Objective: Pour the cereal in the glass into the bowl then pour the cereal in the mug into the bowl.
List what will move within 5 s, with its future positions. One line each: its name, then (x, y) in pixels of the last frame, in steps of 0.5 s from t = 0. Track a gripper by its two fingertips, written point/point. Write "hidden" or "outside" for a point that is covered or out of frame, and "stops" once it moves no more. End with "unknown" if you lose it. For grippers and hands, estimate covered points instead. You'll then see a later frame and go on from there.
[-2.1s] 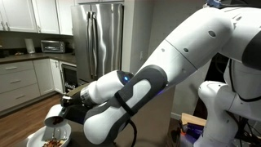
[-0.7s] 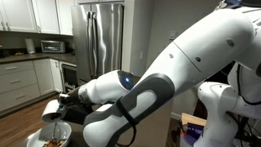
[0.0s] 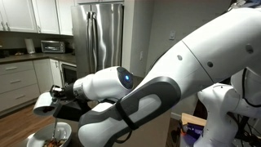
white mug: (45, 105) (48, 111) (51, 116) (53, 114) (57, 108) (60, 103) (63, 105) (70, 104) (73, 100) (76, 98) (78, 100)
gripper: (58, 99)/(54, 98) (60, 106)/(56, 105) (61, 112)/(58, 112) (62, 109)/(59, 108) (66, 100)/(63, 99) (70, 98)/(68, 96) (74, 100)/(72, 98) (80, 101)/(79, 99) (82, 96)/(81, 94) (86, 95)/(85, 93) (86, 96)/(85, 94)

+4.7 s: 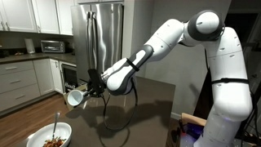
white mug: (77, 98) (79, 101) (85, 101) (87, 103) (87, 107) (86, 107) (87, 107) (88, 107) stops
gripper: (86, 96)/(85, 93) (88, 99)/(87, 97) (93, 99)/(92, 97) (95, 100)/(95, 99) (94, 104)/(94, 102) (94, 105)/(94, 104) (94, 106)/(94, 104) (96, 107)/(96, 106) (97, 109)/(97, 107) (102, 109)/(101, 103) (105, 100)/(103, 91)

